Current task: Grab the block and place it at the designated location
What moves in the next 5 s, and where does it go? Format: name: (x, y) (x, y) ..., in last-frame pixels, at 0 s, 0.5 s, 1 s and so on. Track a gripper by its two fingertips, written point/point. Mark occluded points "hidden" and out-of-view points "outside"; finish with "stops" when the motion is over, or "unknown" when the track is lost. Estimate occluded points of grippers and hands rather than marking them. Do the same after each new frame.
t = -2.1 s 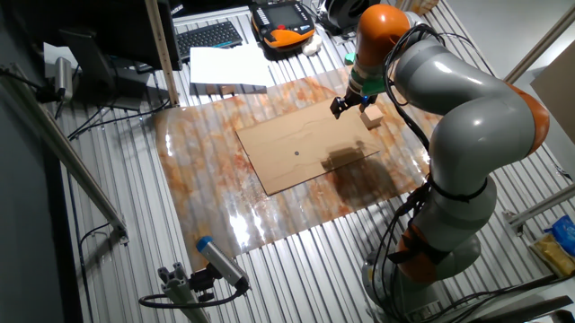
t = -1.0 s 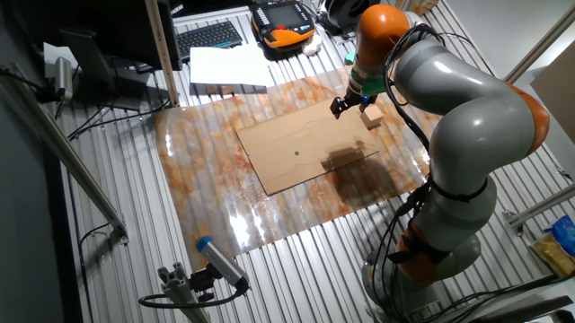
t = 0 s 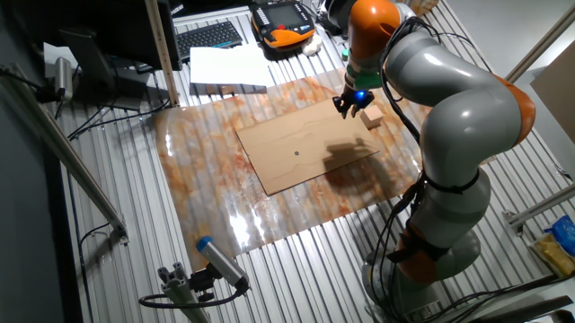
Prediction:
gripper: (344, 116)/(351, 115) (347, 115)/(347, 115) (347, 115)/(347, 115) (347, 115)/(347, 115) (347, 115)/(347, 115) (347, 115)/(347, 115) (347, 115)/(347, 115) (347, 115)/(347, 115) (347, 115)/(347, 115) (349, 107)/(357, 107) (357, 108)/(369, 105)

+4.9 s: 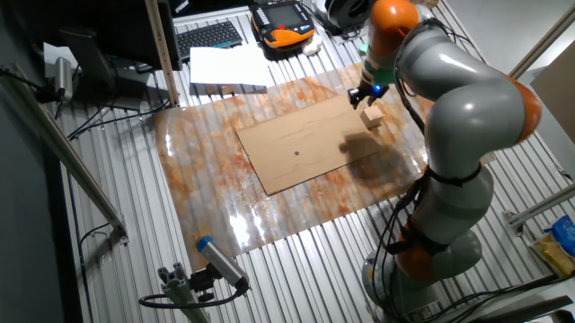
gripper: (354, 106)/(365, 104) (362, 111)/(378, 107) (375, 108)/(392, 105) (376, 107)/(394, 104) (378, 108)/(392, 105) (381, 107)/(388, 106) (383, 107)/(386, 107) (380, 104)/(387, 103) (368, 97)/(383, 93) (363, 104)/(379, 100) (363, 107)/(379, 103)

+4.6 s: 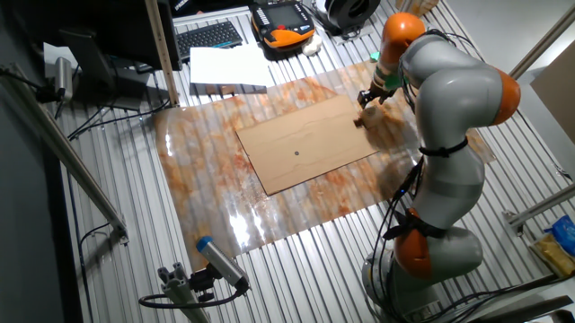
wooden block: (371, 117) (371, 117) (371, 117) (371, 118) (374, 114) (371, 109) (362, 112) (352, 119) (345, 124) stops
gripper: (362, 105)/(378, 101) (363, 108)/(378, 104) (361, 111)/(380, 105) (361, 116)/(377, 111) (366, 112)/(378, 107) (363, 105)/(376, 102) (354, 105)/(369, 104) (344, 113)/(359, 114) (334, 120)/(349, 122) stops

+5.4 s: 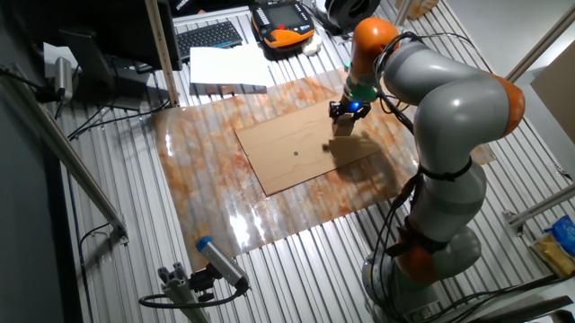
wooden block: (342, 126) (333, 121) (322, 129) (313, 137) (306, 143) (301, 147) stops
gripper: (334, 121)/(350, 122) (324, 117)/(340, 118) (312, 125)/(328, 126) (304, 133)/(320, 135) (299, 136)/(314, 139) (294, 139)/(309, 143) (293, 141)/(308, 145) (292, 142)/(307, 146) (291, 143)/(307, 148) (291, 141)/(309, 146) (299, 135)/(315, 138)

